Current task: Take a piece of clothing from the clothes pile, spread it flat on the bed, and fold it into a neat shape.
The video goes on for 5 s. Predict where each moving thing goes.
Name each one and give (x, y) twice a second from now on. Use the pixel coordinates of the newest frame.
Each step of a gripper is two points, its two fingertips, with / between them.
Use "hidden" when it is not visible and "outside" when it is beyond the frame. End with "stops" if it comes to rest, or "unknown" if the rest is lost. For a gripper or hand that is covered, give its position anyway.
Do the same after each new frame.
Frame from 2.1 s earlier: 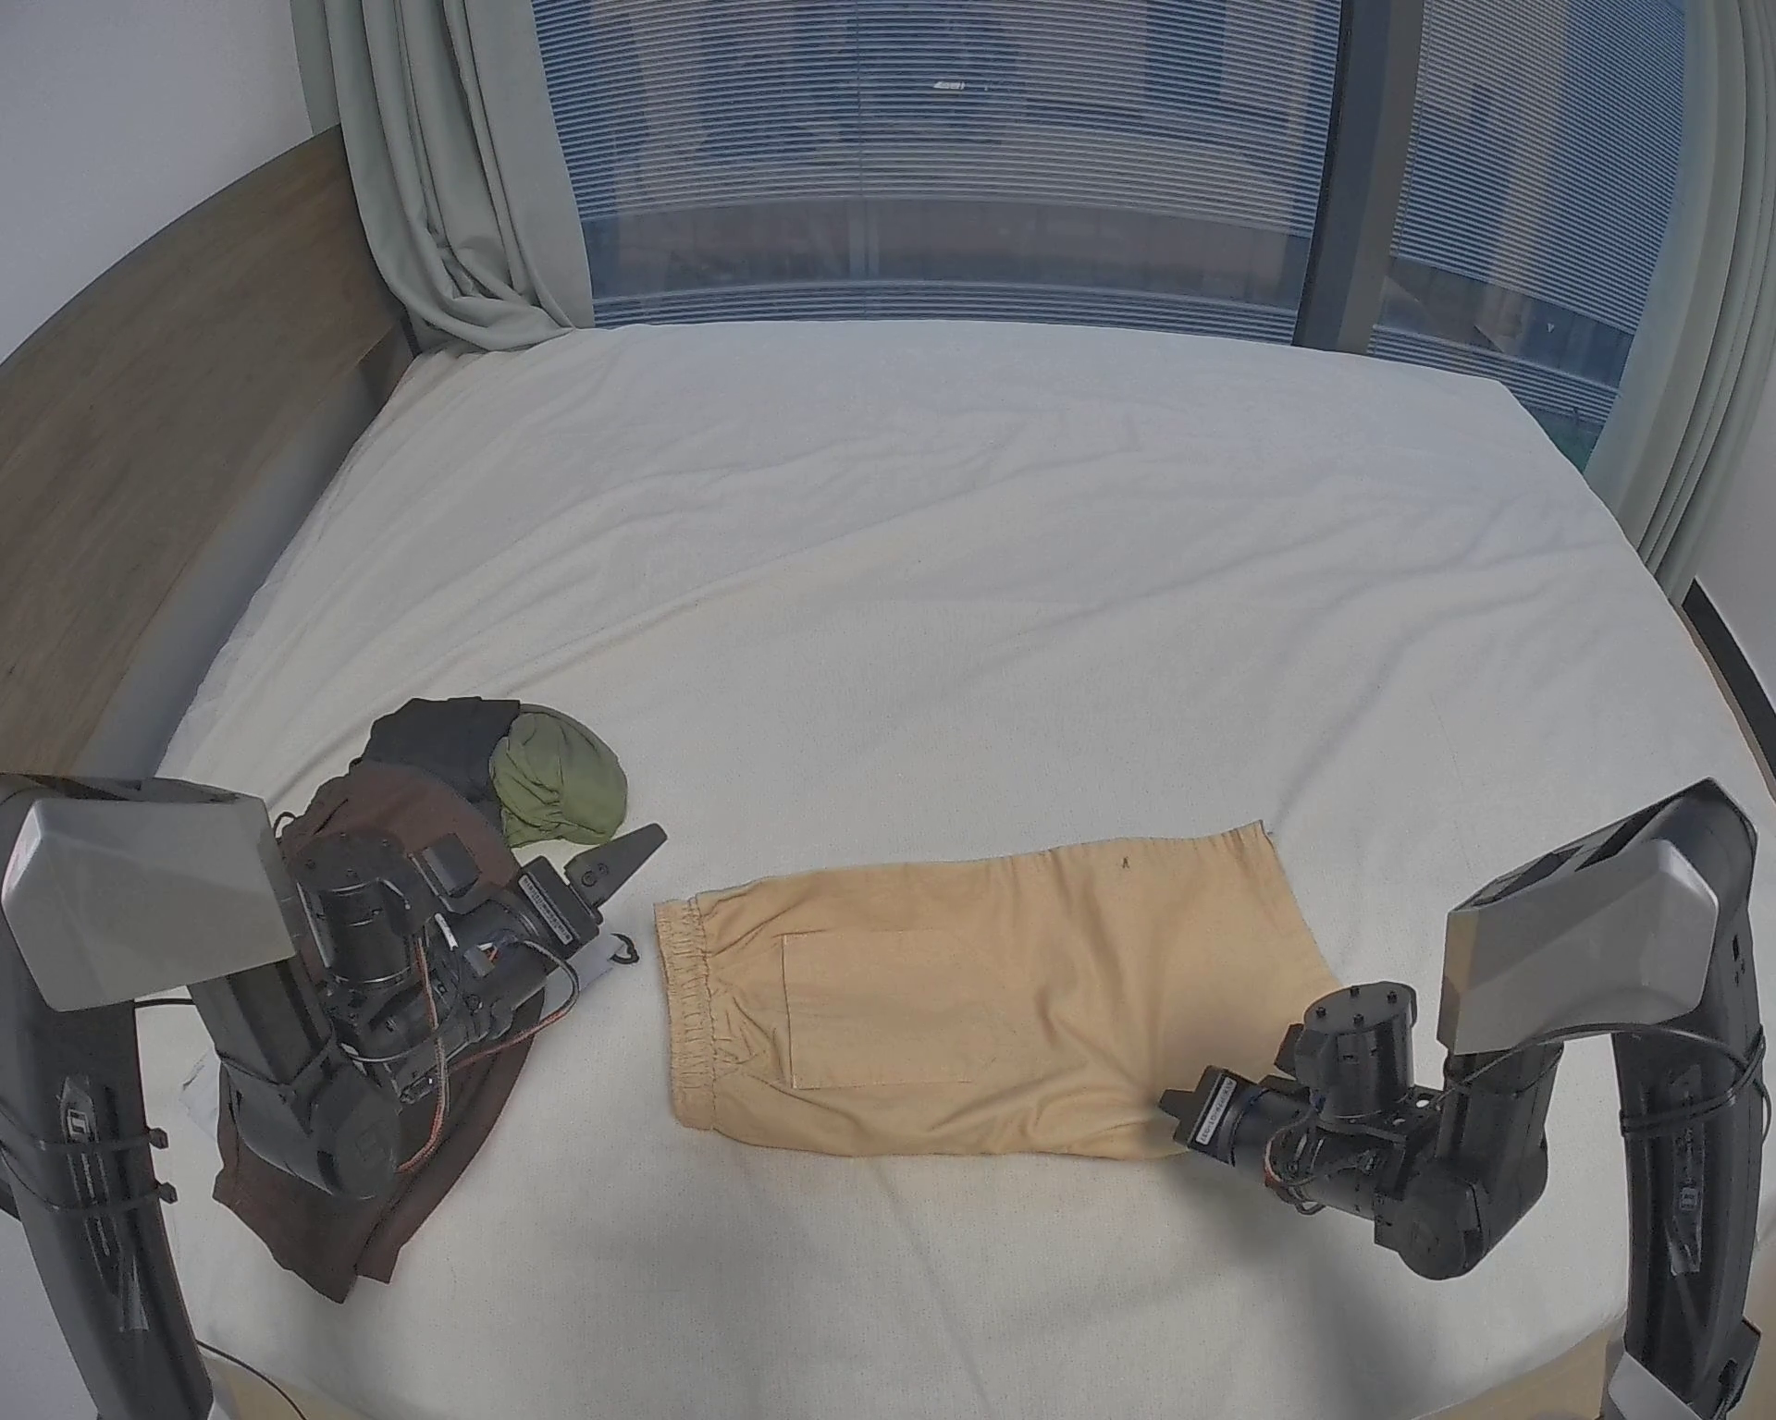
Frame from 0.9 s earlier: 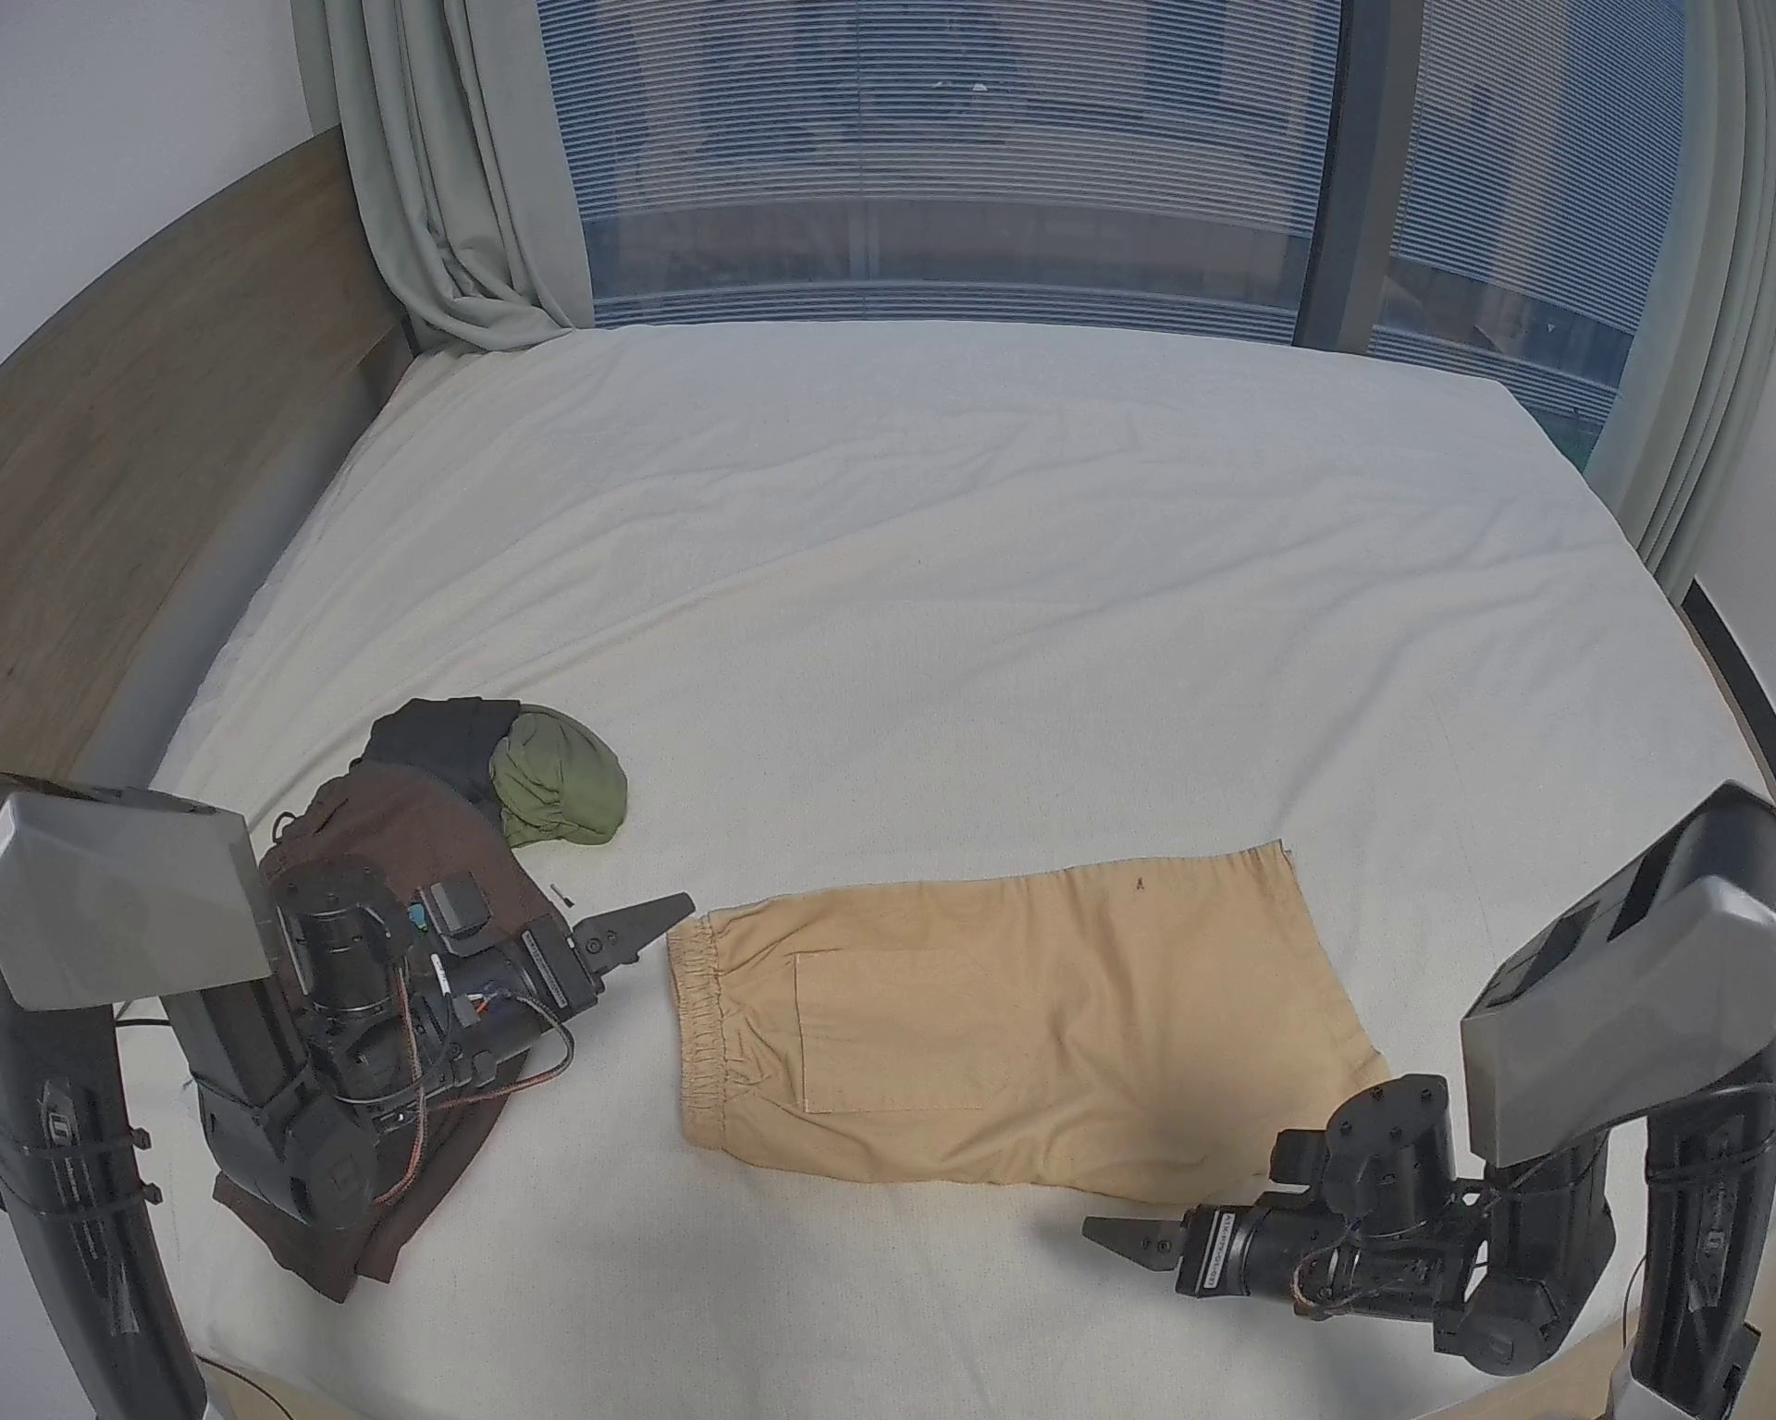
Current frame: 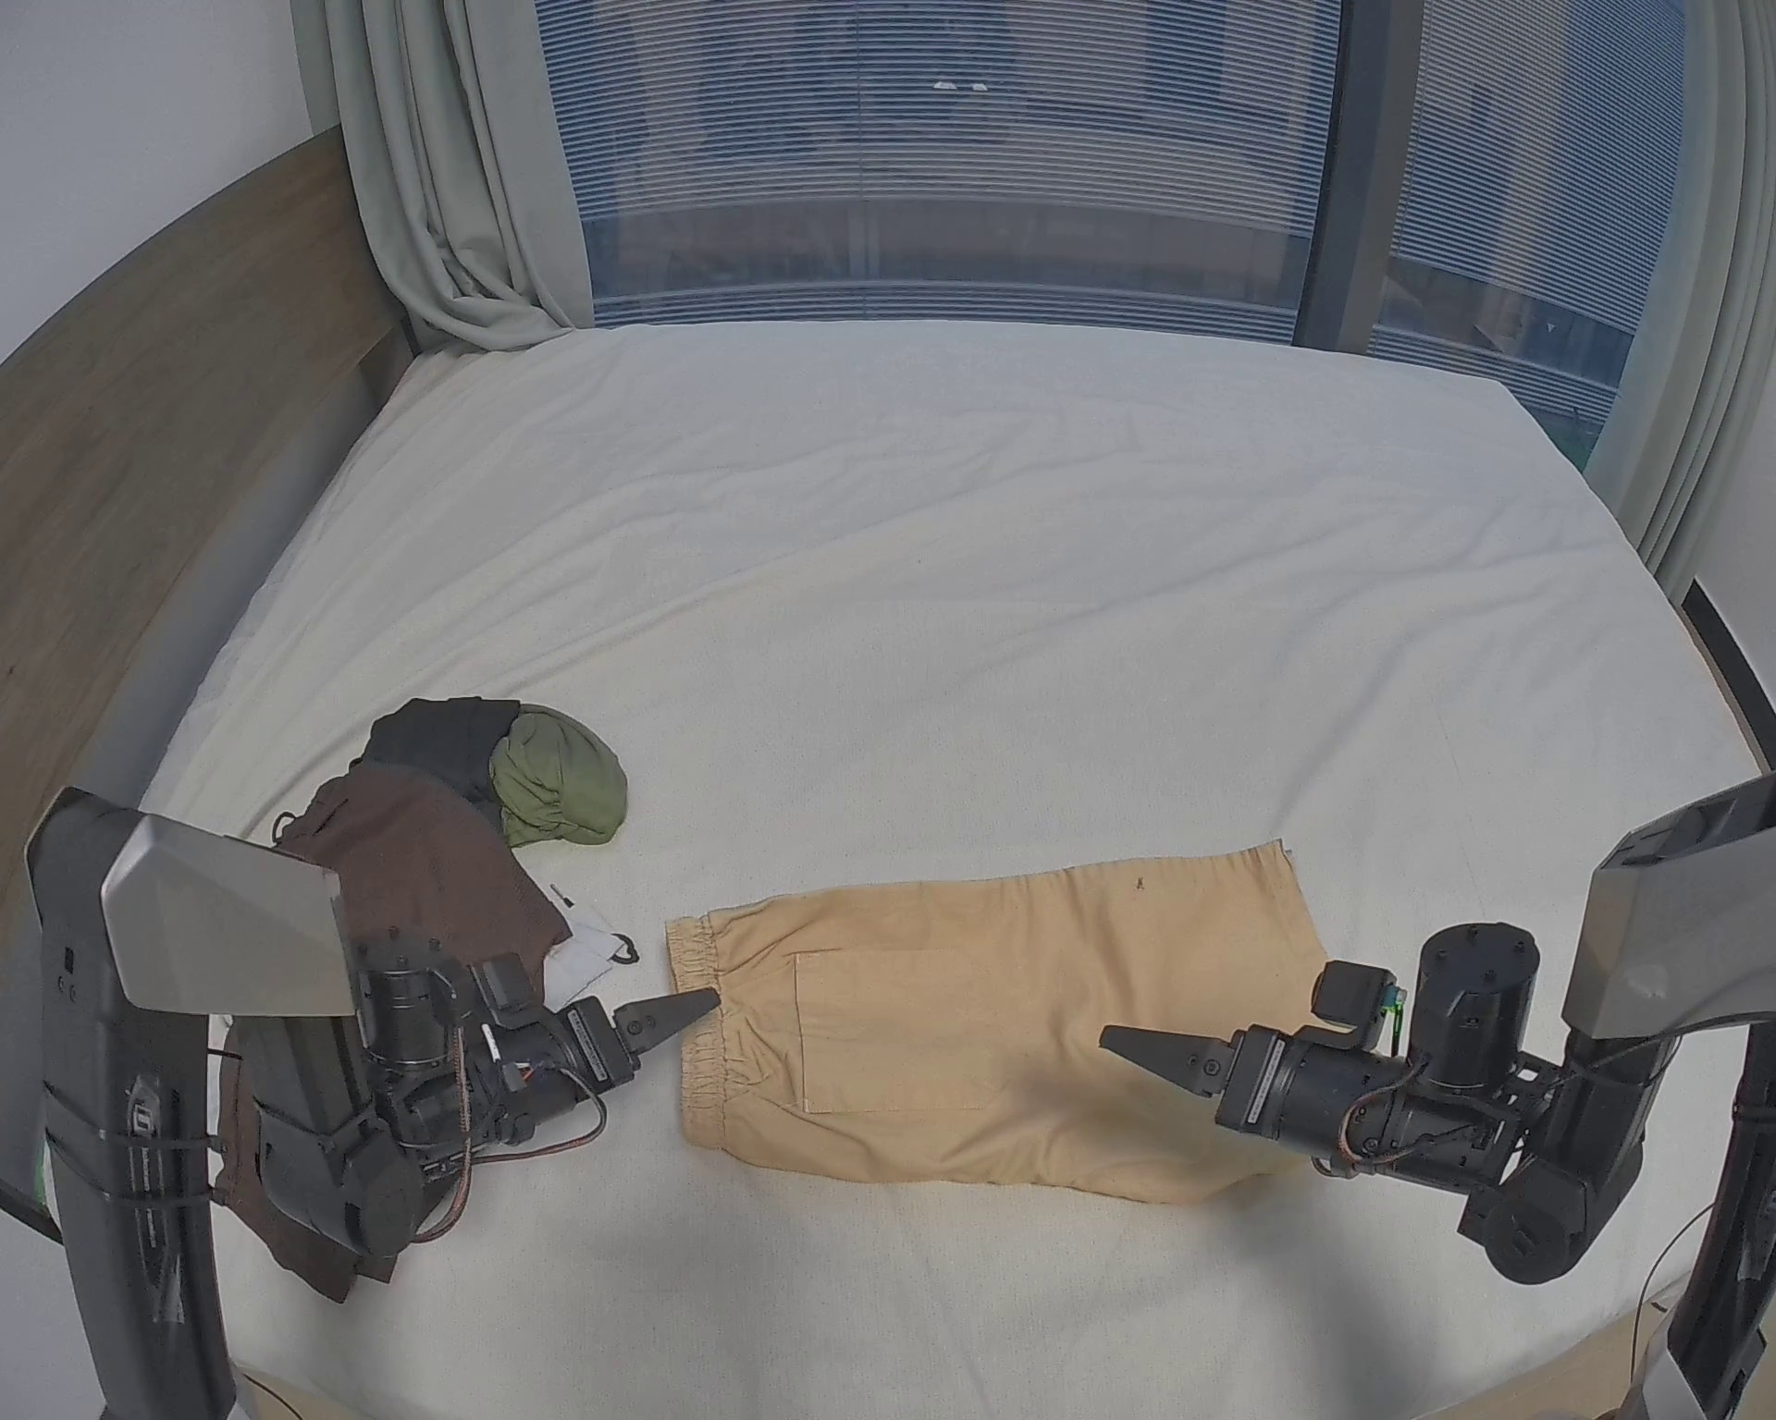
tan shorts: (1030, 1032) (1030, 1032) (1030, 1032) (1030, 1032) (1018, 1032) (959, 1042) (900, 1046) (875, 1042) (913, 1037) (960, 1029) (999, 1035)
robot's left gripper: (641, 1032)/(713, 997) (683, 1028)/(760, 1000) (715, 1017)/(790, 986) (746, 1018)/(772, 1007) (733, 1004)/(743, 999) (692, 1004)/(701, 999) (601, 1001)/(609, 995) (578, 976)/(585, 970) (697, 934)/(705, 927) (828, 898)/(836, 891) (946, 924)/(956, 917)
robot's right gripper: (1111, 1027)/(1185, 1051) (1113, 1026)/(1187, 1049) (1111, 1026)/(1184, 1050) (1109, 1025)/(1183, 1049) (1112, 1024)/(1185, 1048) (1110, 1028)/(1184, 1052) (1104, 1037)/(1179, 1059) (1102, 1043)/(1178, 1065) (1111, 1038)/(1186, 1061) (1145, 996)/(1216, 1026) (1190, 946)/(1255, 985)

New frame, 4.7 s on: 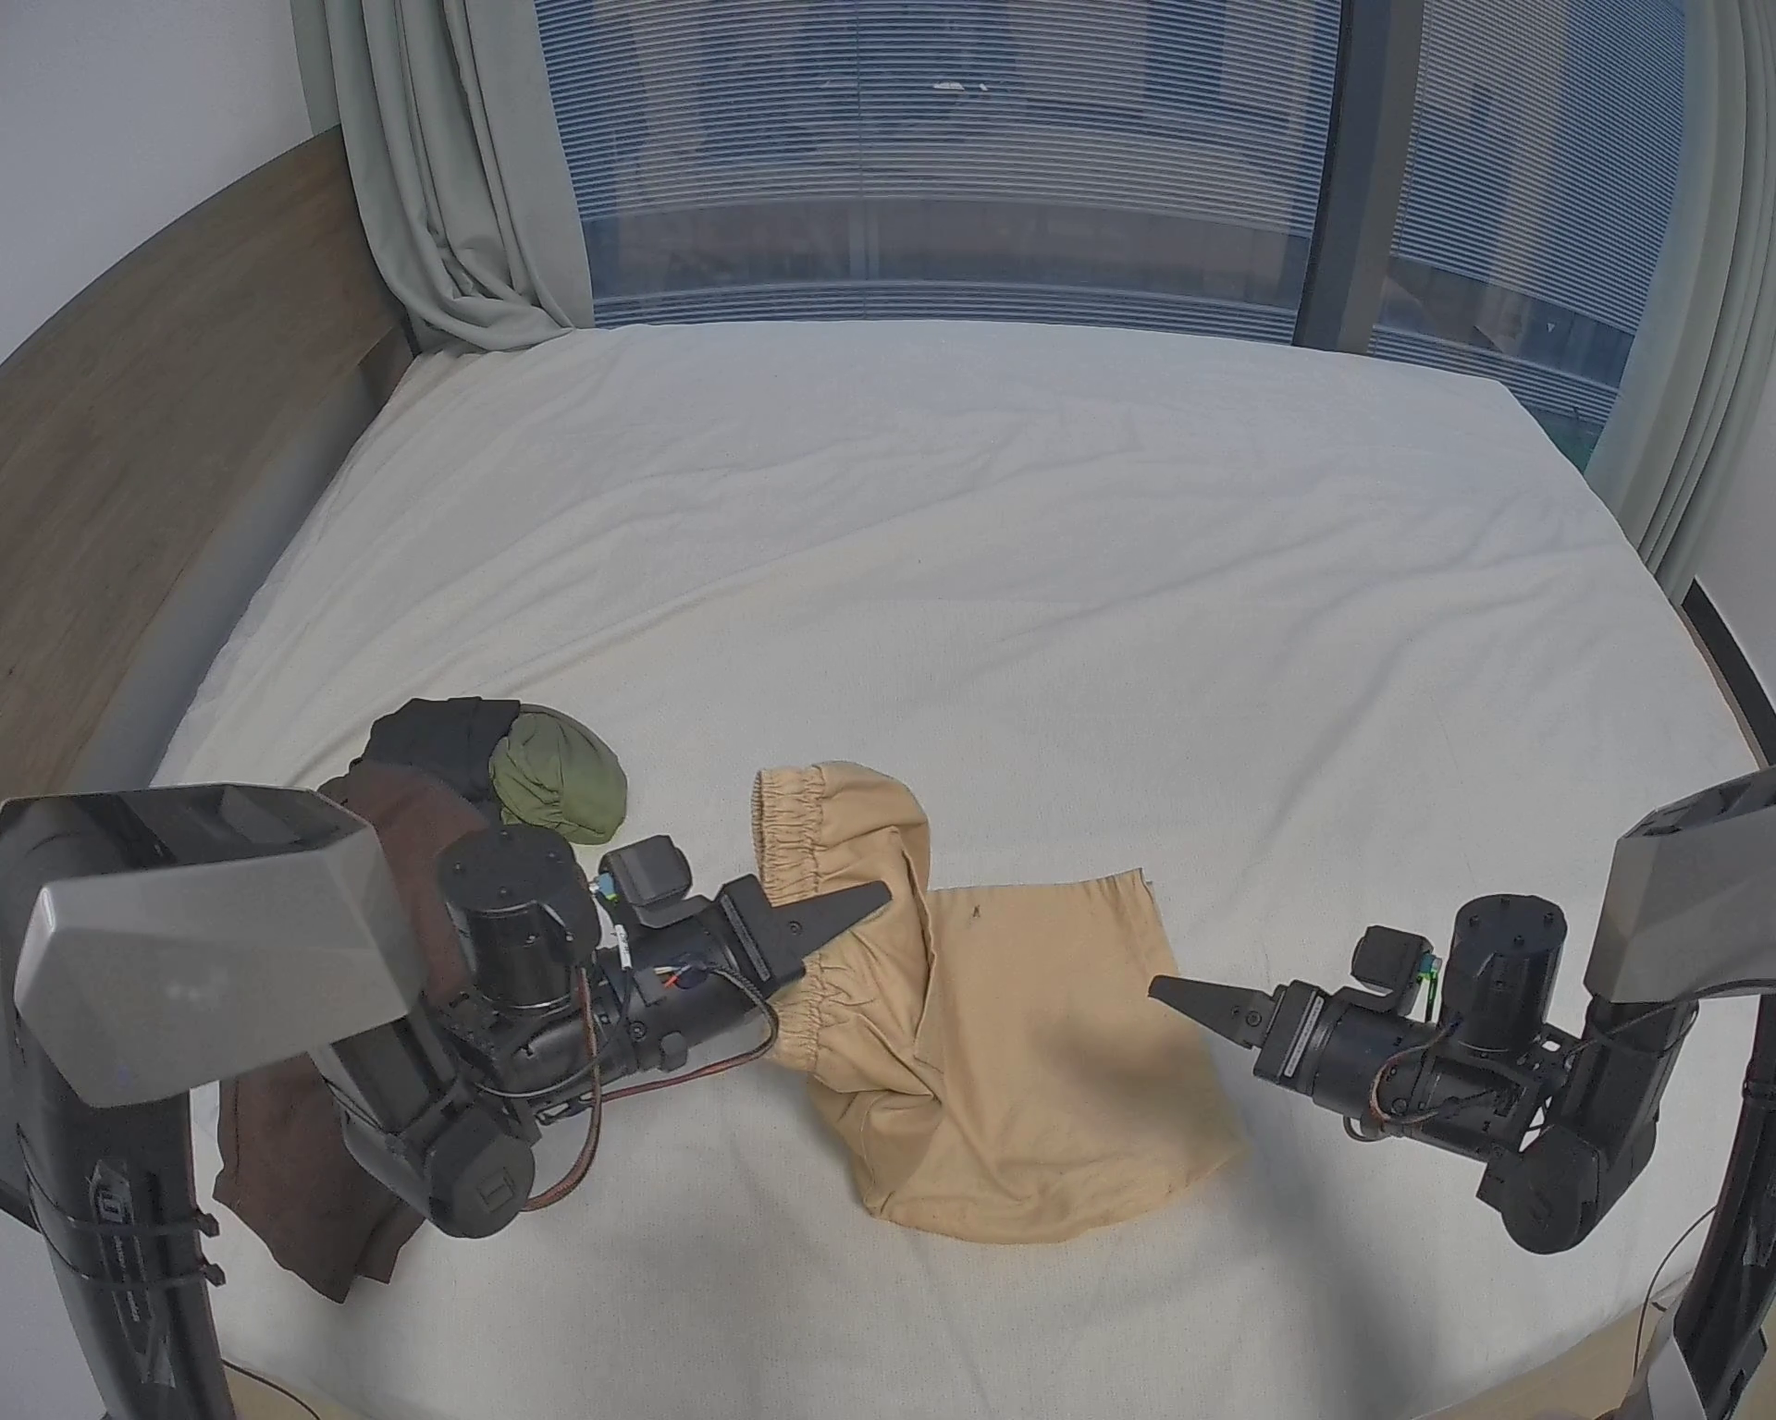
tan shorts: (980, 1026) (1013, 1040) (1034, 1052) (1037, 1061) stops
robot's left gripper: (877, 898)/(885, 890) (975, 924)/(986, 917) (1050, 950)/(1061, 943) (1066, 980)/(1080, 972) (1008, 998)/(1099, 954) (921, 1007)/(1018, 966) (753, 939)/(831, 896) (579, 922)/(645, 901) (520, 967)/(610, 1020) (503, 1006)/(595, 1079) (503, 1010)/(595, 1083)
robot's right gripper: (1162, 976)/(1231, 1010) (1195, 939)/(1260, 979) (1208, 922)/(1271, 964) (1209, 918)/(1272, 961) (1208, 921)/(1271, 963) (1195, 943)/(1260, 983) (1184, 958)/(1251, 996) (1171, 975)/(1240, 1010) (1183, 1002)/(1255, 1029) (1200, 1069)/(1278, 1088) (1164, 1114)/(1243, 1135)

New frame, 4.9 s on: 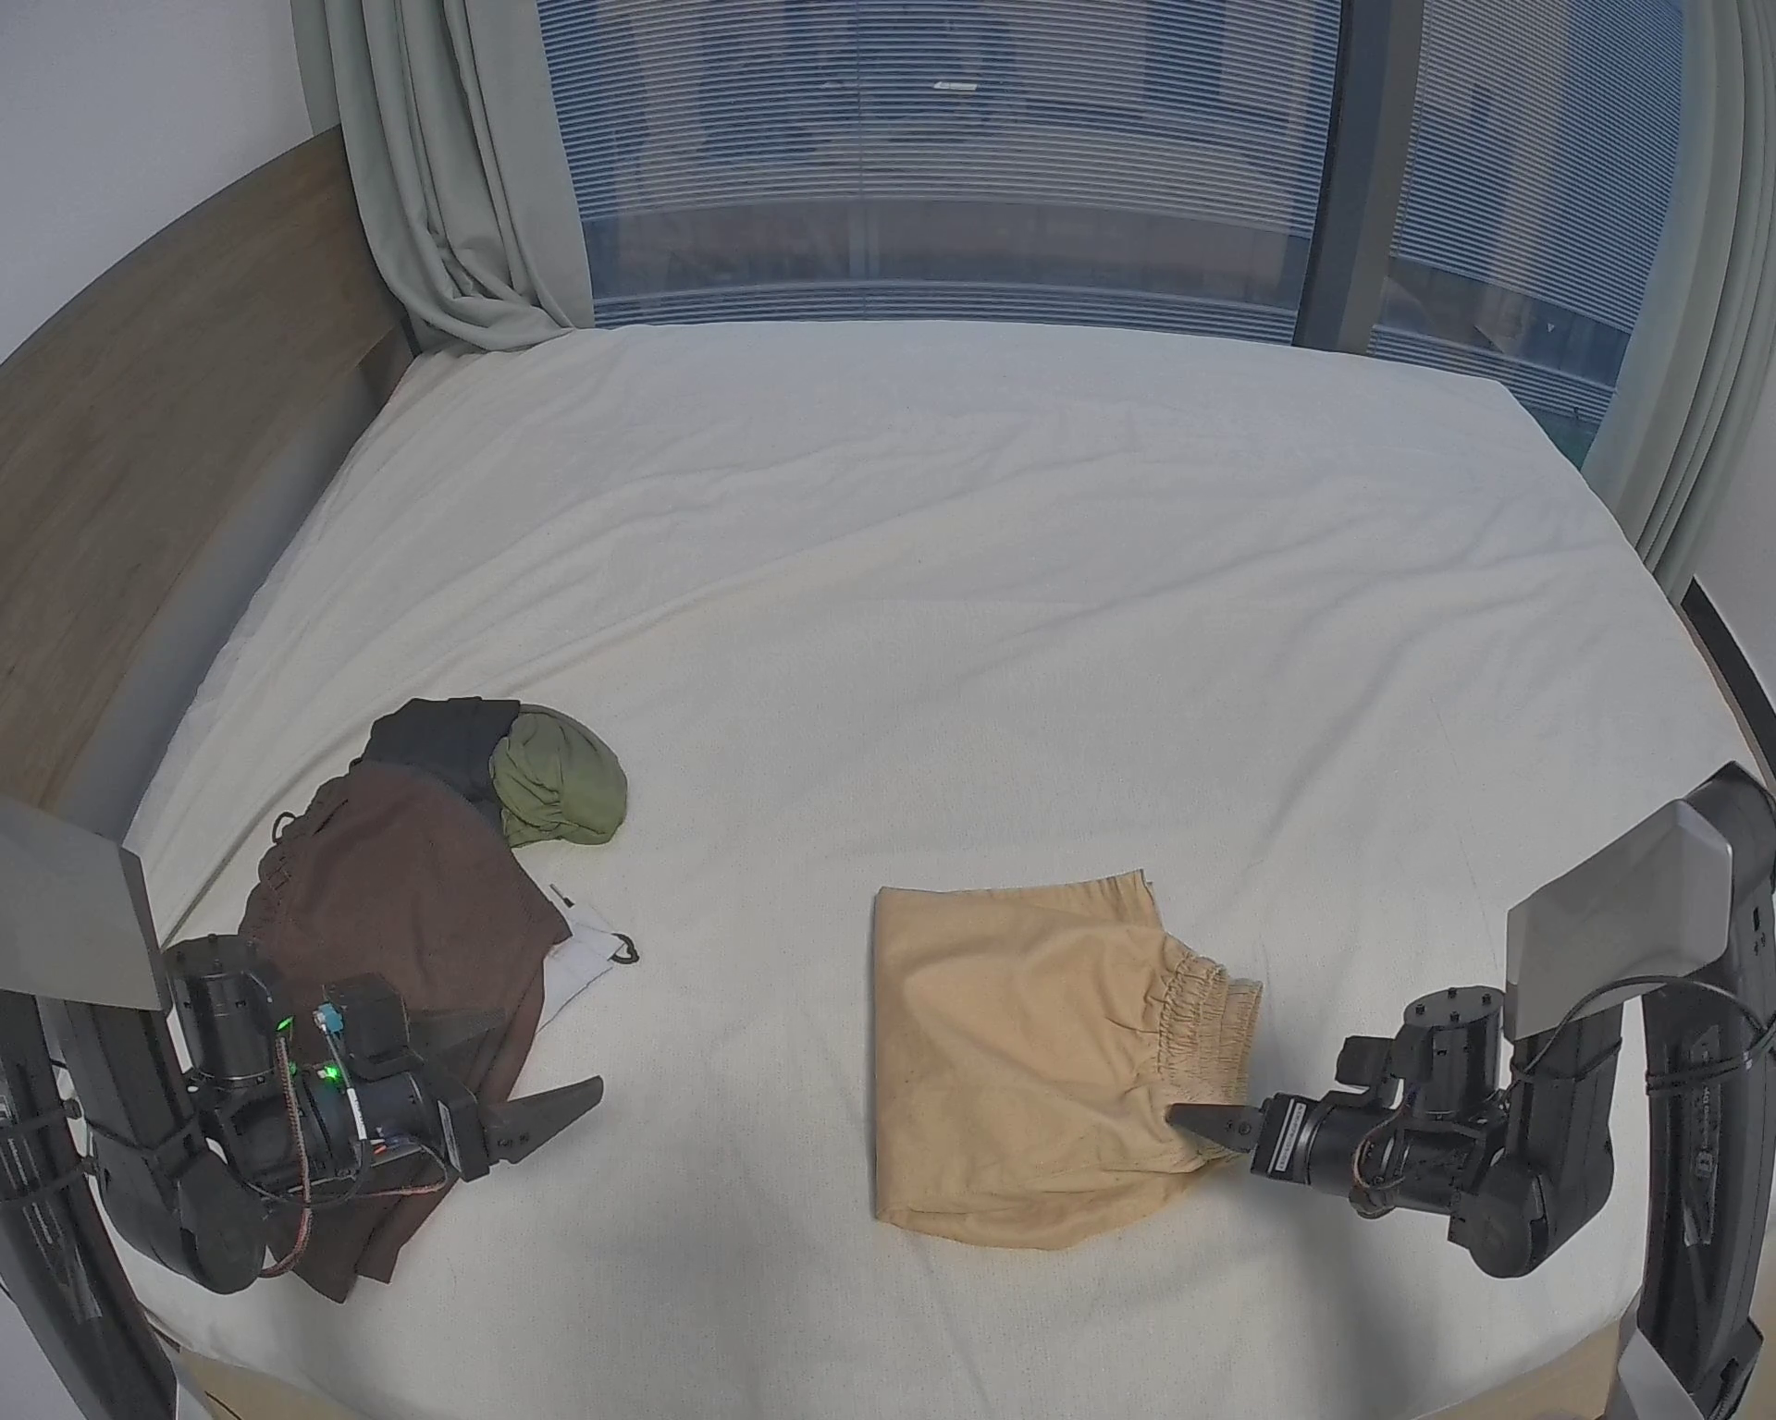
tan shorts: (1046, 1065) (1047, 1064) (1048, 1063) (1045, 1060) (1026, 1043) (1006, 992) (984, 892) (965, 815) (950, 774) (938, 746) (918, 701)
robot's right gripper: (1176, 1109)/(1255, 1127) (1125, 1123)/(1202, 1152) (1155, 1121)/(1171, 1127) (1141, 1127)/(1158, 1134) (1109, 1070)/(1126, 1075) (1078, 957)/(1093, 961) (1056, 833)/(1069, 840) (1014, 672)/(1029, 684) (992, 649)/(1008, 661) (985, 658)/(1000, 670) (957, 584)/(973, 597)

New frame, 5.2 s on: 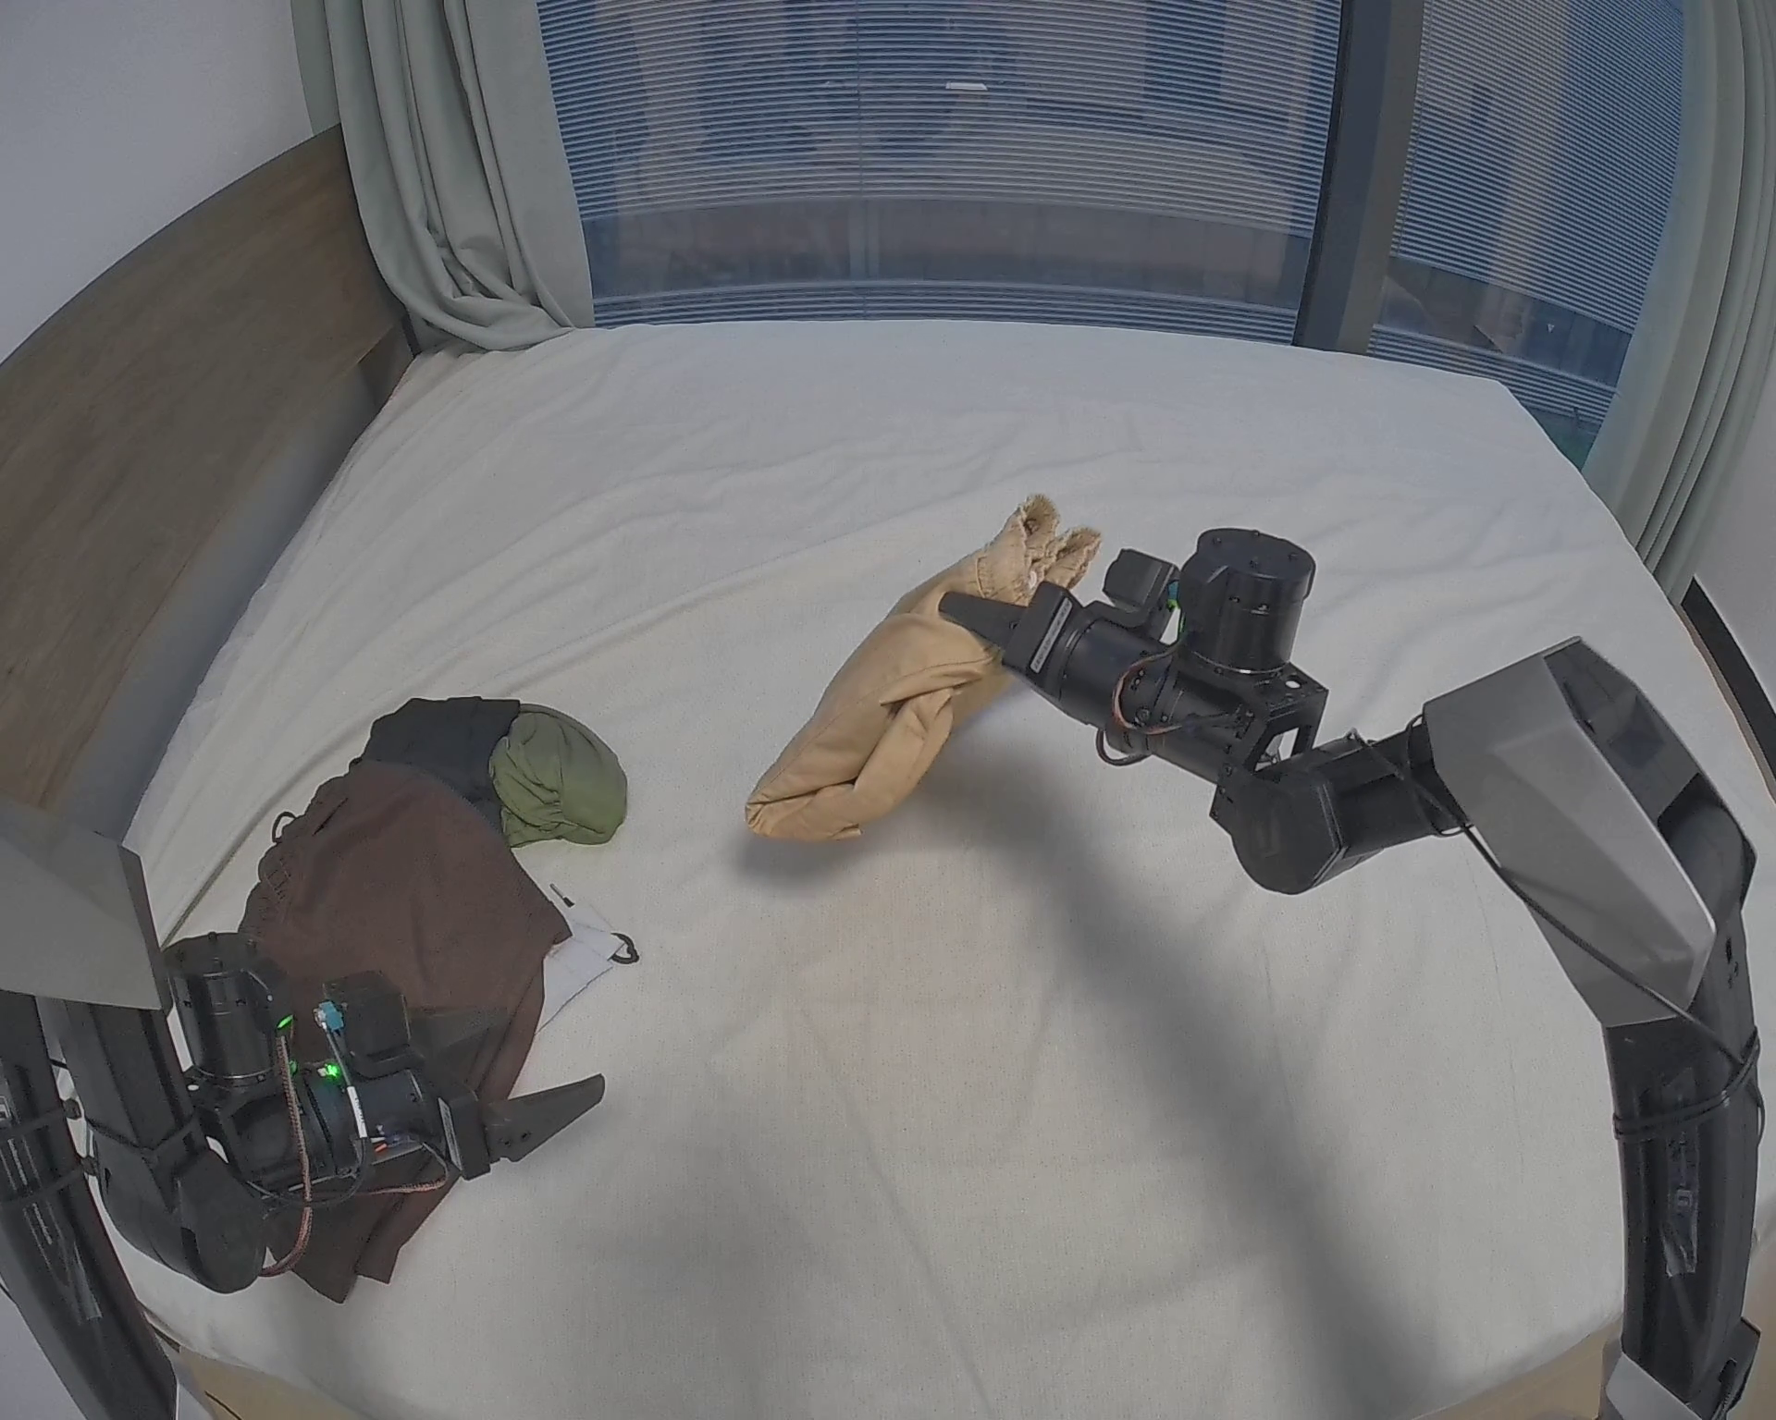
tan shorts: (910, 682) (927, 813) (949, 835) (960, 846) stops
robot's left gripper: (505, 1008)/(596, 1080) (504, 1010)/(595, 1083) (504, 1010)/(596, 1083) (503, 1006)/(595, 1079) (501, 1000)/(593, 1074) (502, 999)/(594, 1073) (512, 1002)/(599, 1073) (534, 975)/(616, 1050) (651, 1007)/(739, 1133) (525, 946)/(619, 1135) (294, 1022)/(373, 1220)
robot's right gripper: (951, 603)/(967, 614) (1004, 806)/(1020, 813) (1035, 875)/(1060, 882) (1034, 946)/(1118, 962) (974, 982)/(1069, 983) (962, 862)/(1049, 881) (995, 900)/(1078, 920) (1058, 809)/(1144, 830) (1373, 788)/(1462, 778) (1585, 867)/(1654, 830) (1708, 1066)/(1764, 990)

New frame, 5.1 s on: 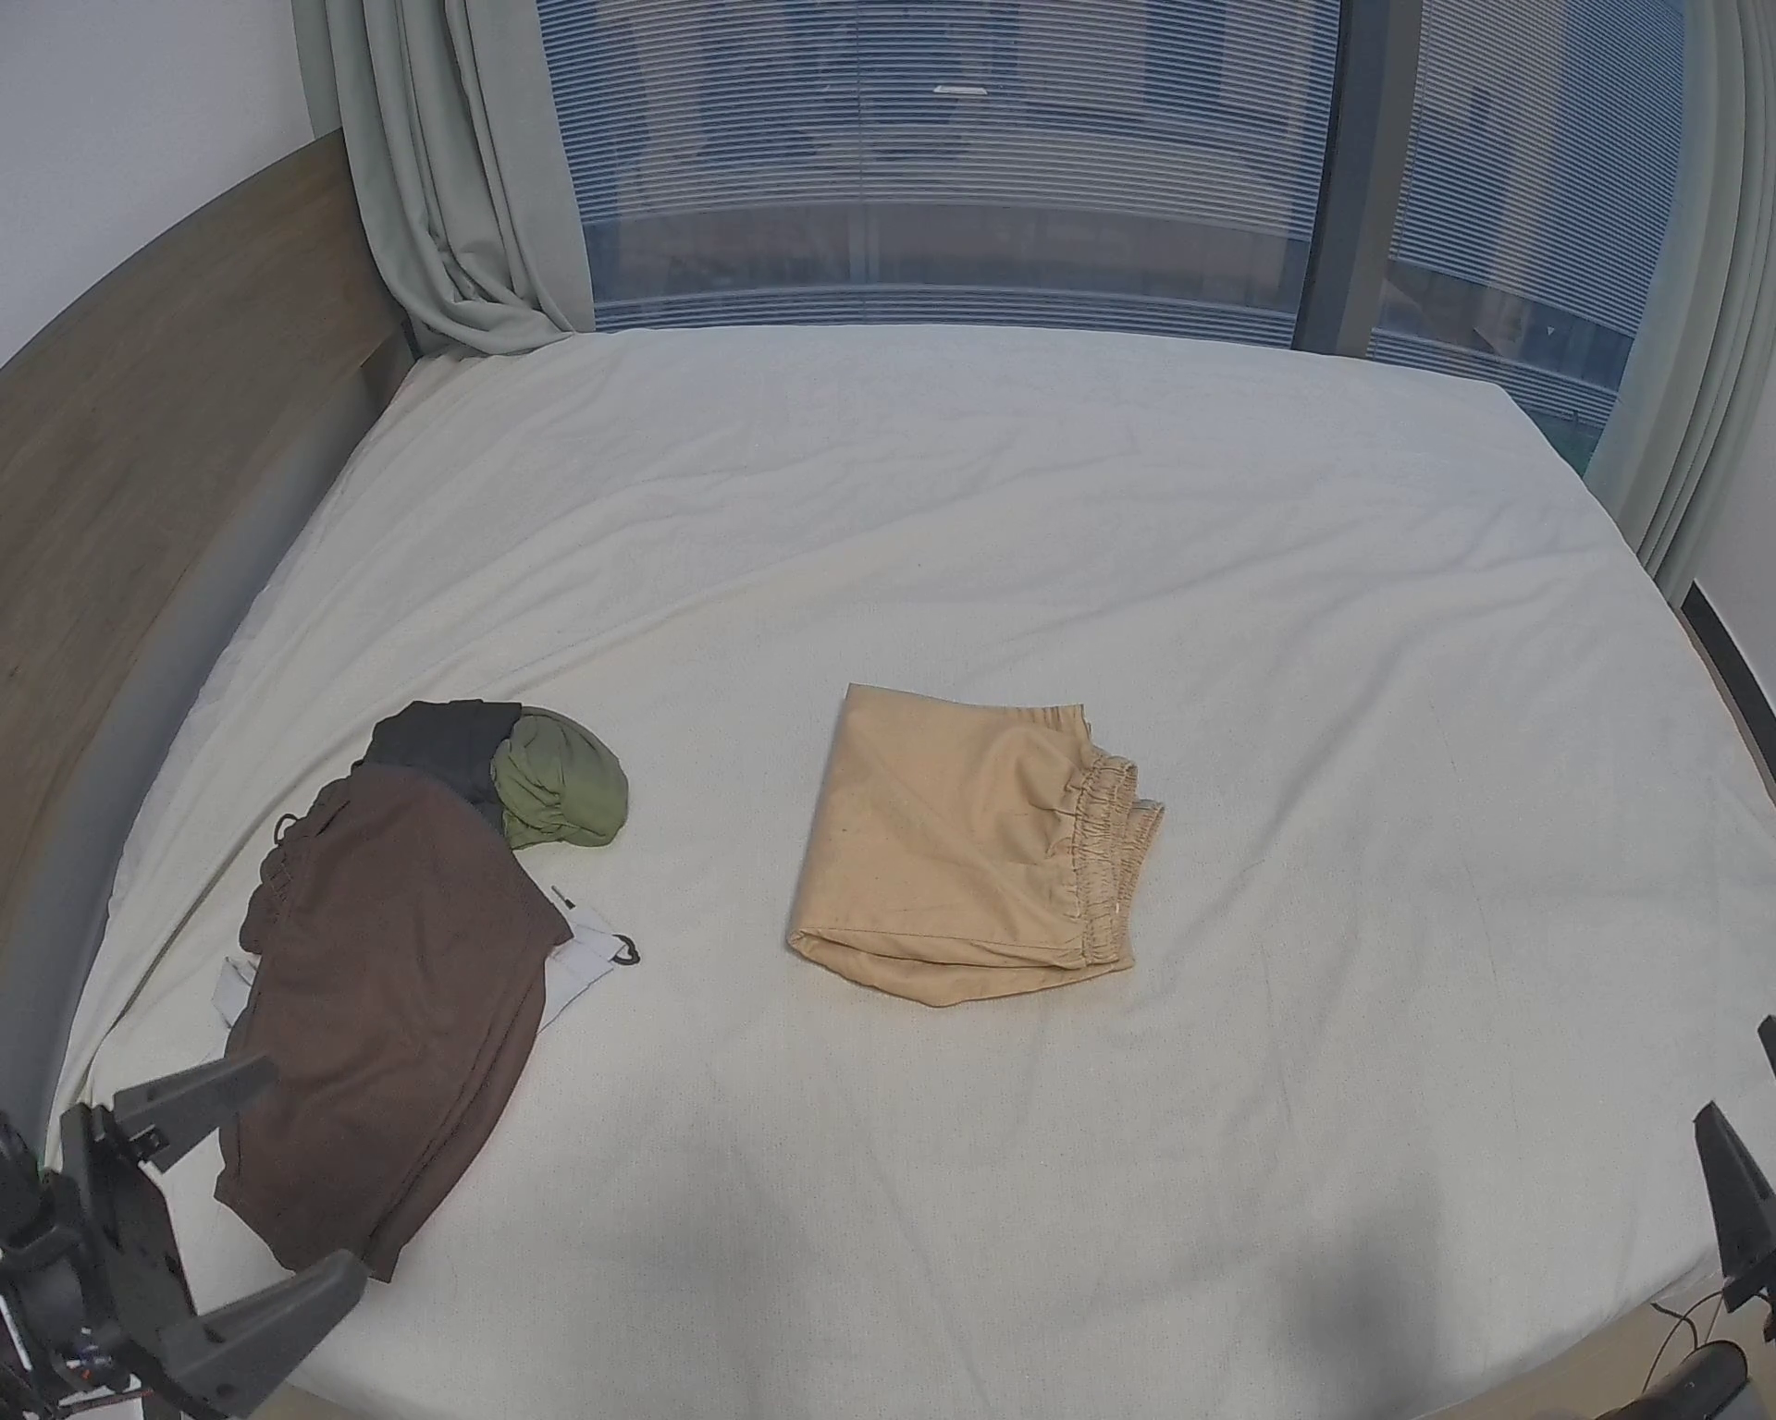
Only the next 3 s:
robot's left gripper: (254, 1066)/(334, 1265) (175, 1205)/(289, 1347) (60, 1169)/(183, 1241) (82, 1181)/(215, 1270) stops
robot's right gripper: (1714, 1102)/(1772, 1021) (1723, 1132)/outside (1712, 1148)/outside (1705, 1156)/outside (1706, 1155)/outside (1701, 1159)/outside (1682, 1176)/(1773, 1117)

